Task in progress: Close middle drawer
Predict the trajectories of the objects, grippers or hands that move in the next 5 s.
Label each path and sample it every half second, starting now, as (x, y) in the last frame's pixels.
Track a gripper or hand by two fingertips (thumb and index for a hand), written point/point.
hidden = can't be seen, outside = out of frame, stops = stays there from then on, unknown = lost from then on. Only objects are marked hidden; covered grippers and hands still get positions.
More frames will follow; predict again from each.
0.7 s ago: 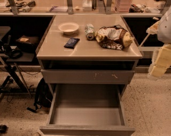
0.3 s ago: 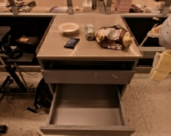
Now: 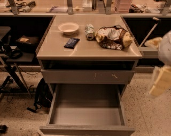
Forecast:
robot gripper: (145, 44)/(149, 96) (133, 67)/(132, 118) (126, 87)/(126, 128) (124, 105)/(125, 132) (121, 124)/(123, 135) (121, 127)/(123, 135) (121, 128)/(123, 135) (120, 127)/(123, 135) (120, 127)/(122, 135) (120, 126)/(122, 135) outside

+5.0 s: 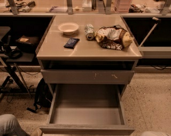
grey drawer: (87, 108) (87, 108) (87, 108) (87, 108) (87, 108) (88, 104) (87, 101) (87, 97) (87, 93) stops
robot gripper: outside outside outside outside (117, 135)/(118, 135) (111, 127)/(113, 135) (106, 120)/(107, 135) (99, 112)/(100, 134) (92, 102)/(91, 128) (92, 103)/(91, 127) (94, 105)/(92, 125)
human hand: outside outside outside outside outside outside outside (1, 102)/(7, 100) outside outside (7, 132)/(15, 127)

